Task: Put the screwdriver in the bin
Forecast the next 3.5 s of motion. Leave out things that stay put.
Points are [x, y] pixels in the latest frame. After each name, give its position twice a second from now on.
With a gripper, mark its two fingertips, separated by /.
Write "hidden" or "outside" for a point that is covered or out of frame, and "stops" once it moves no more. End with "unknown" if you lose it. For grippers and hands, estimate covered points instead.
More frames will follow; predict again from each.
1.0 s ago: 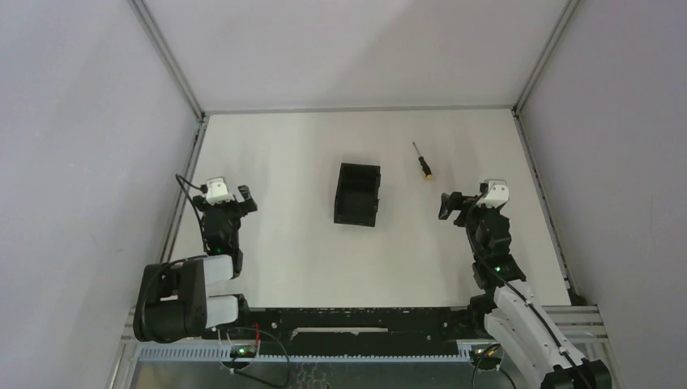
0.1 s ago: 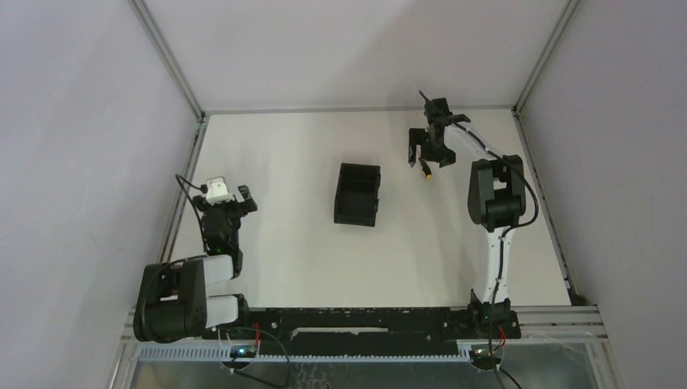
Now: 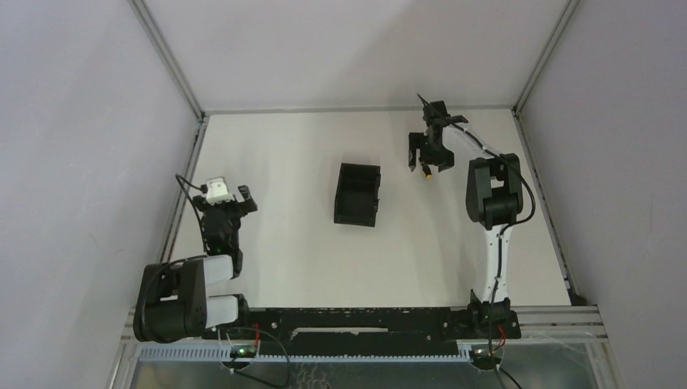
black and yellow screwdriver: [423, 162] [423, 161] [385, 155] [359, 187] [360, 195] stops
right gripper: [412, 170]/[440, 170] [422, 172]/[429, 171] [386, 173]/[395, 172] [360, 199]/[368, 197] [360, 207]/[369, 203] [352, 209]/[377, 204] [378, 191]/[413, 190] [453, 184]/[482, 191]

